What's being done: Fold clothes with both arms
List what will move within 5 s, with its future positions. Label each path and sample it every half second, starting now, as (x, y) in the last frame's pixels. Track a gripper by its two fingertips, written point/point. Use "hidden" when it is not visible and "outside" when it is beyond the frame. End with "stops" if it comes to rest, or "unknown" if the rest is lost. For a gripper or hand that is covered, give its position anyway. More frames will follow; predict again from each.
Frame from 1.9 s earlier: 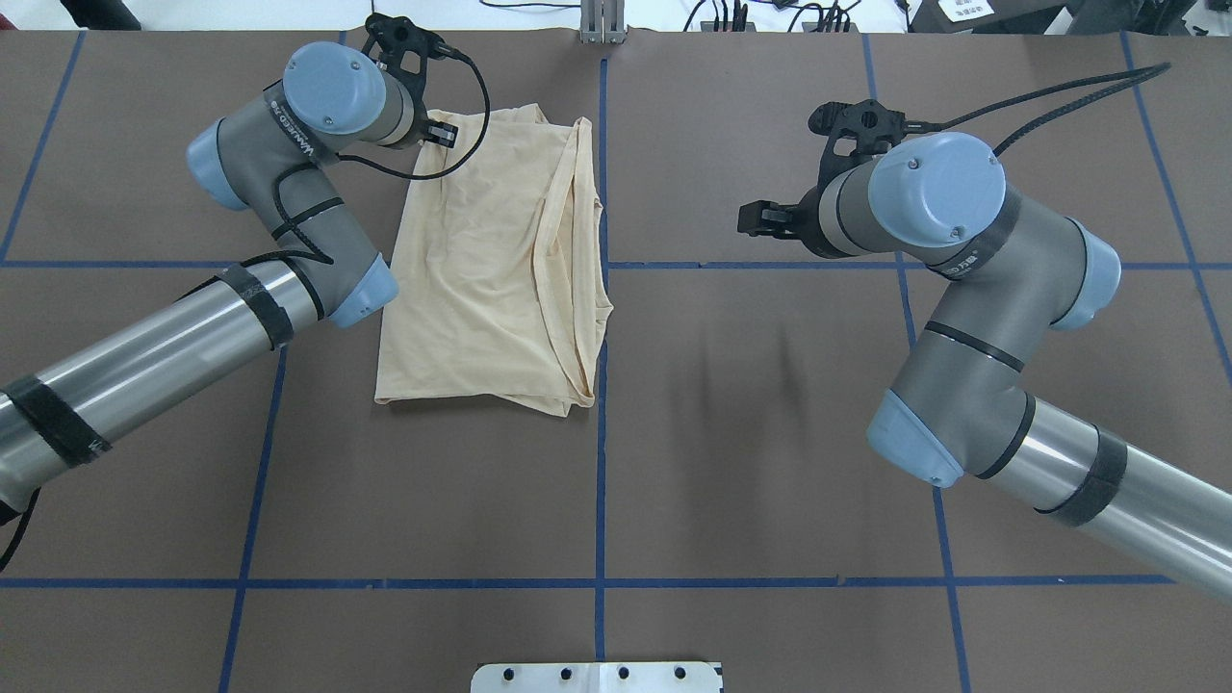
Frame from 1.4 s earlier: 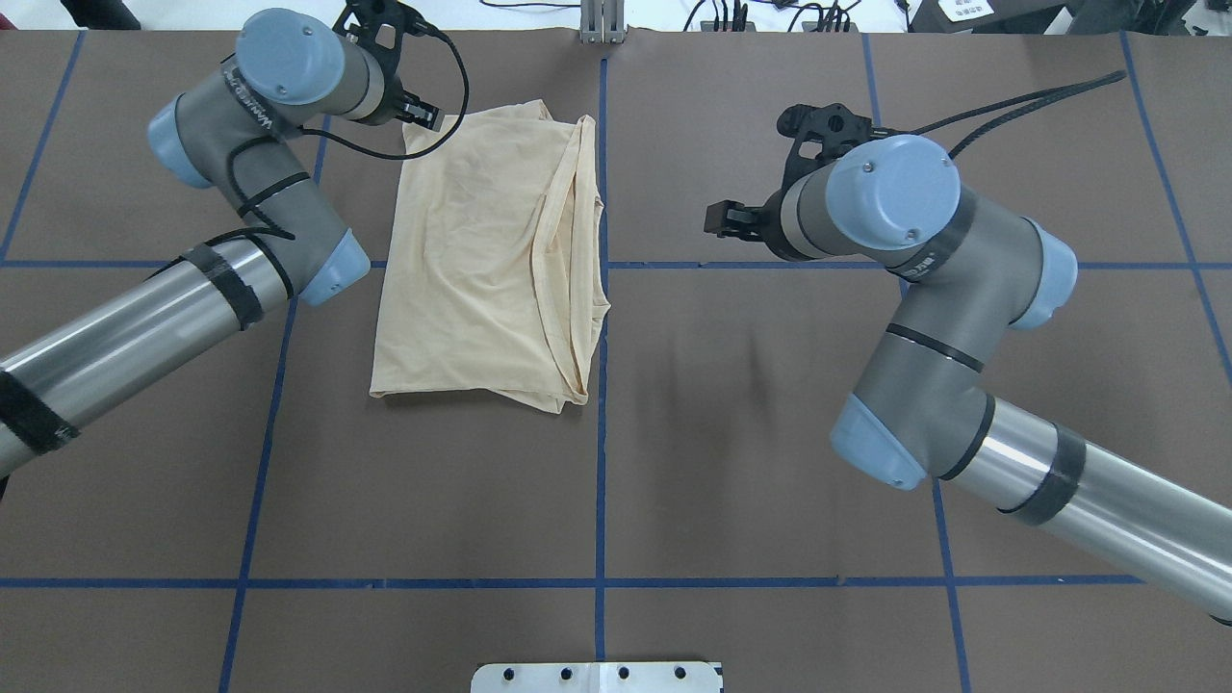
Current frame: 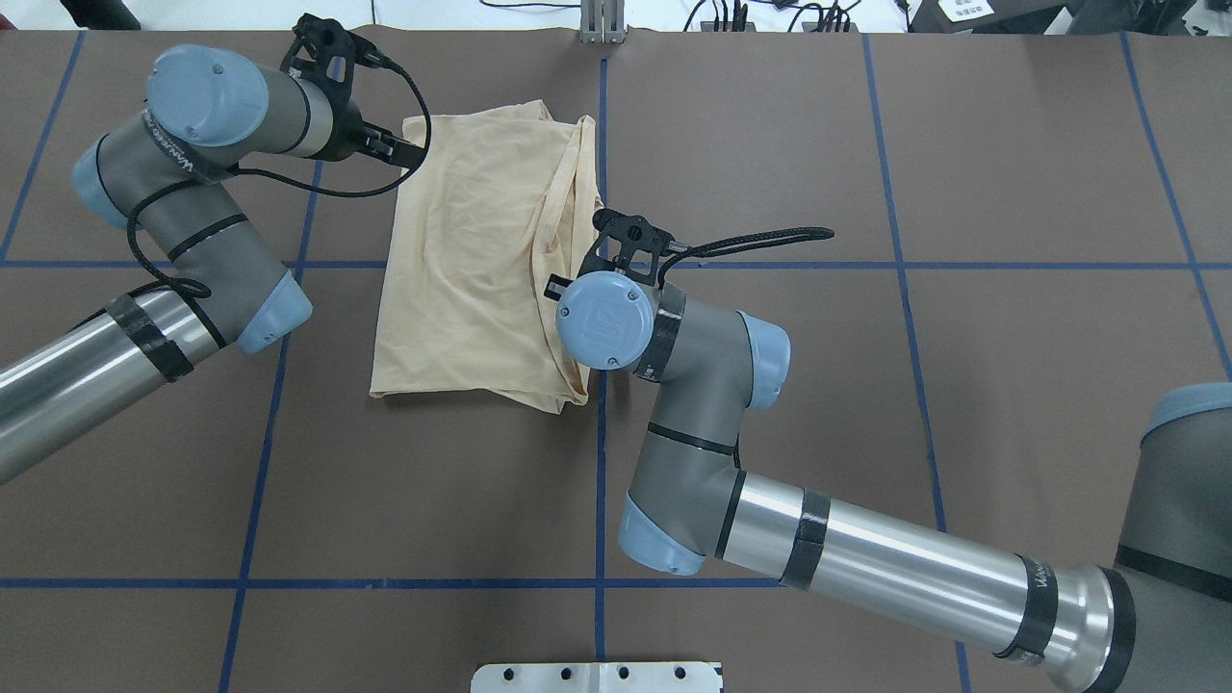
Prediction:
cream garment: (491, 260) (491, 260) (491, 260) (491, 260) (492, 261) (513, 275) (565, 310) (579, 320) stops
robot's right gripper: (588, 297)/(617, 308) (593, 302)/(613, 309) (597, 303)/(616, 311) (599, 306)/(611, 311) (599, 308)/(599, 308) (644, 325)/(645, 325) (703, 372)/(704, 372) (663, 357)/(710, 367) (632, 343)/(690, 348) (625, 343)/(661, 342) (623, 343)/(650, 341)

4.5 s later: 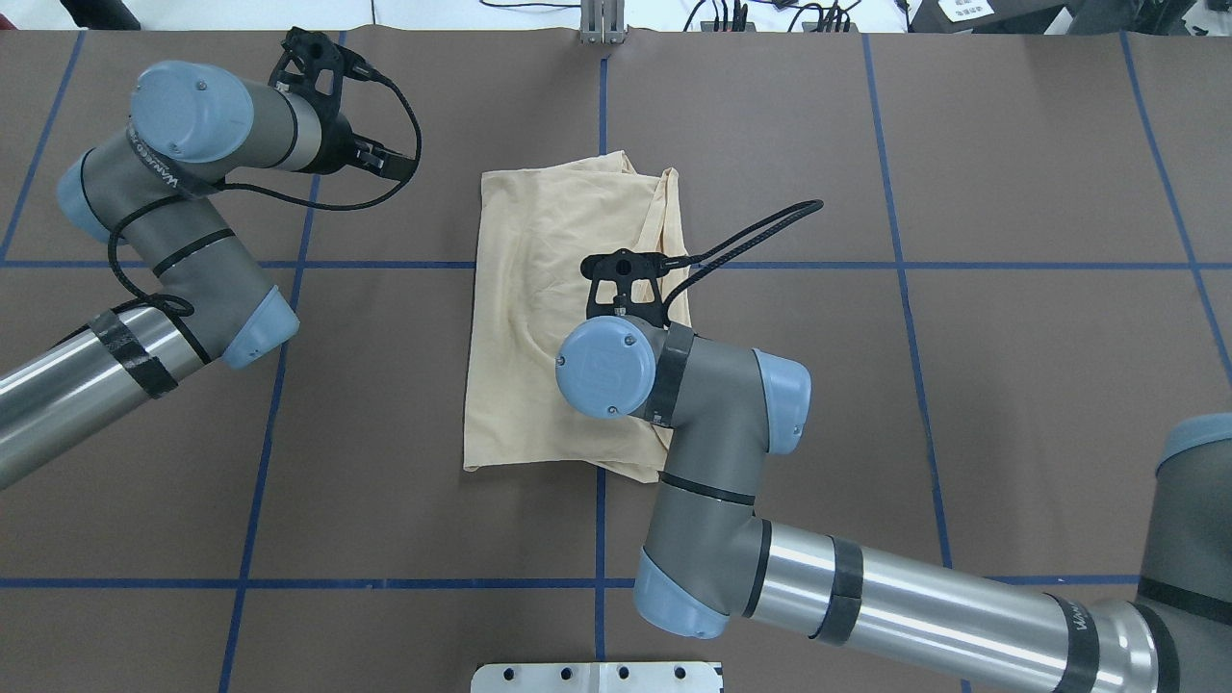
robot's left gripper: (347, 138)/(407, 166) (347, 138)/(407, 166) (347, 138)/(407, 166) (348, 140)/(408, 168) (350, 142)/(410, 169) (350, 143)/(409, 170) (366, 172)/(427, 192) (384, 330)/(447, 339) (441, 426)/(504, 433) (464, 437)/(506, 442) (462, 438)/(509, 443)
robot's right gripper: (625, 343)/(661, 342) (623, 343)/(650, 341) (639, 334)/(643, 333) (692, 326)/(693, 326) (715, 342)/(732, 341) (671, 290)/(738, 290) (652, 280)/(725, 287) (673, 316)/(749, 324) (677, 322)/(753, 331) stops

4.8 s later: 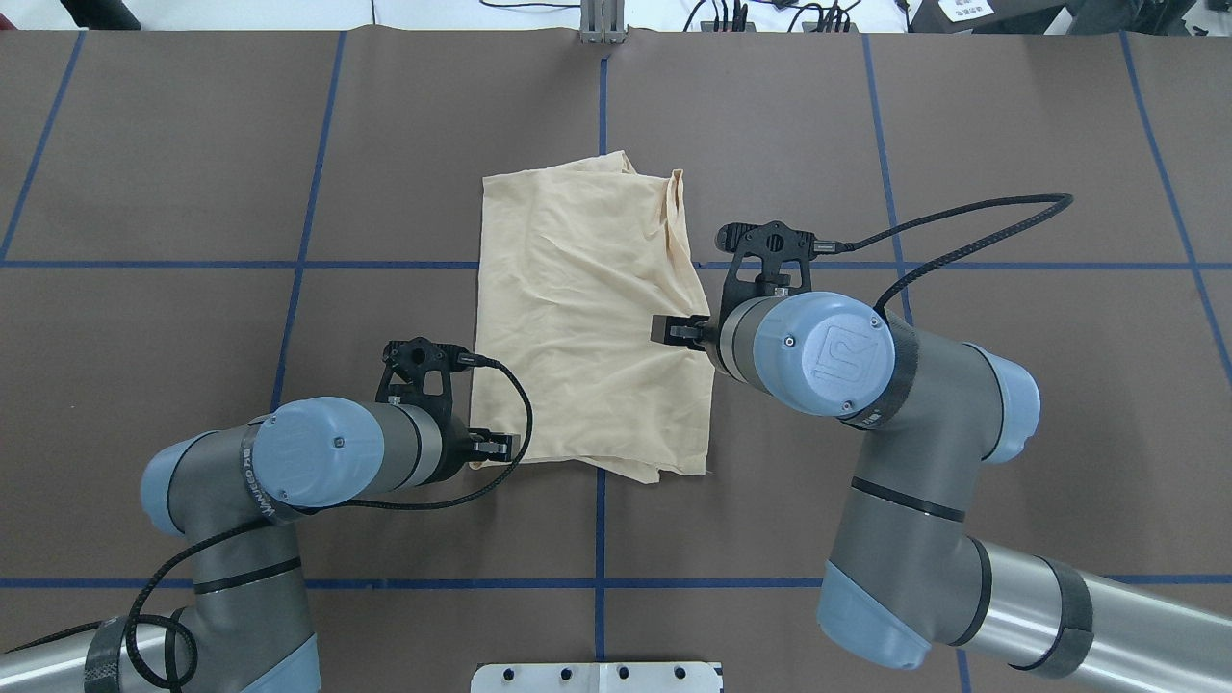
robot's left gripper: (463, 438)/(508, 443) (464, 439)/(508, 444) (465, 440)/(508, 444) (468, 442)/(507, 446) (483, 456)/(499, 457) stops
robot's right gripper: (674, 330)/(750, 338) (674, 330)/(750, 338) (673, 330)/(749, 338) (673, 330)/(749, 338) (673, 330)/(749, 338) (671, 330)/(747, 338) (655, 354)/(726, 375) (641, 400)/(700, 432) (636, 409)/(680, 435) (631, 423)/(678, 451) (626, 428)/(671, 455)

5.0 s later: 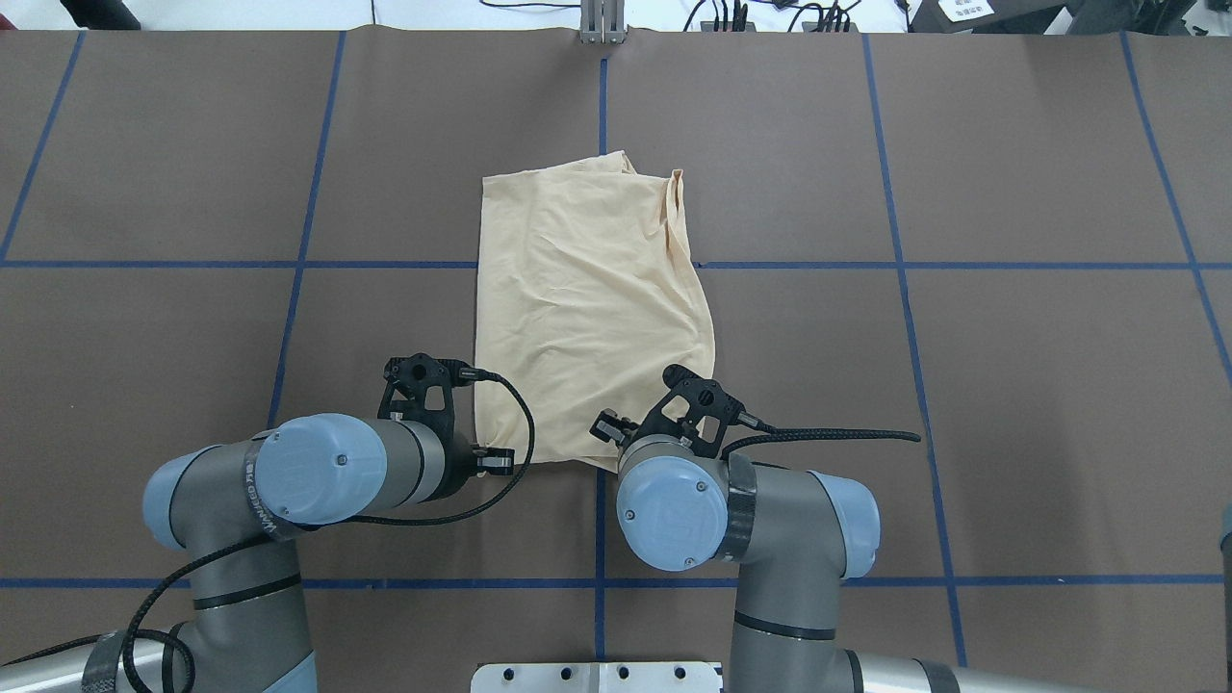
cream garment: (589, 321) (589, 319) (589, 316) (598, 346) (606, 426) (606, 416) (603, 397) (605, 385) (606, 375) (606, 368) (608, 358)
robot's left gripper: (490, 456)/(491, 456) (489, 456)/(491, 457) (492, 456)/(493, 456) (498, 458)/(500, 458) (480, 513)/(482, 513) (492, 487)/(493, 487) (496, 388)/(498, 388) (498, 312)/(499, 312) (500, 293)/(501, 293) (499, 292)/(501, 292) (483, 277)/(517, 284)
robot's right gripper: (624, 428)/(668, 455) (620, 431)/(641, 445) (623, 427)/(628, 430) (645, 436)/(651, 440) (658, 525)/(665, 528) (658, 463)/(664, 466) (644, 364)/(650, 367) (644, 337)/(650, 339) (635, 318)/(641, 321) (631, 284)/(644, 289) (616, 255)/(681, 278)

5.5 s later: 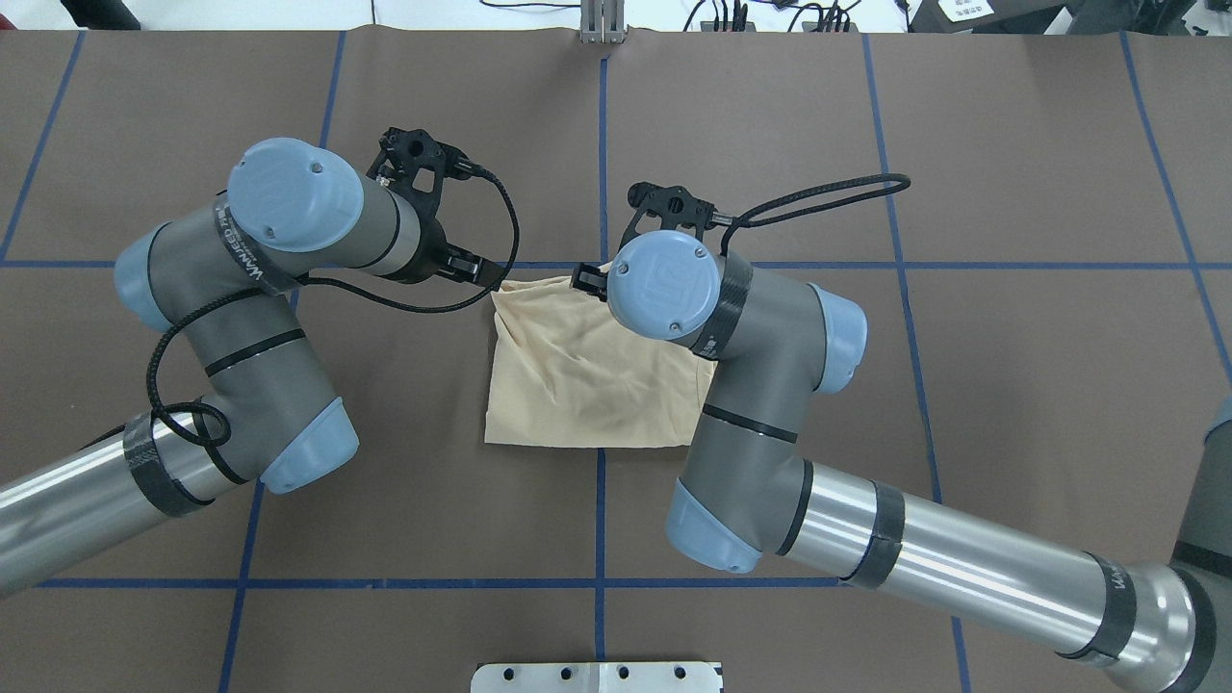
robot's left gripper: (427, 255)/(493, 278) (415, 254)/(480, 279) (414, 254)/(480, 278) (391, 254)/(458, 279) (232, 252)/(303, 284) outside/(12, 235) outside outside outside outside outside
robot's right gripper: (600, 285)/(669, 307) (606, 298)/(672, 311) (673, 246)/(741, 244) (728, 210)/(802, 208) (939, 200)/(1021, 187) (1224, 211)/outside outside outside outside stops

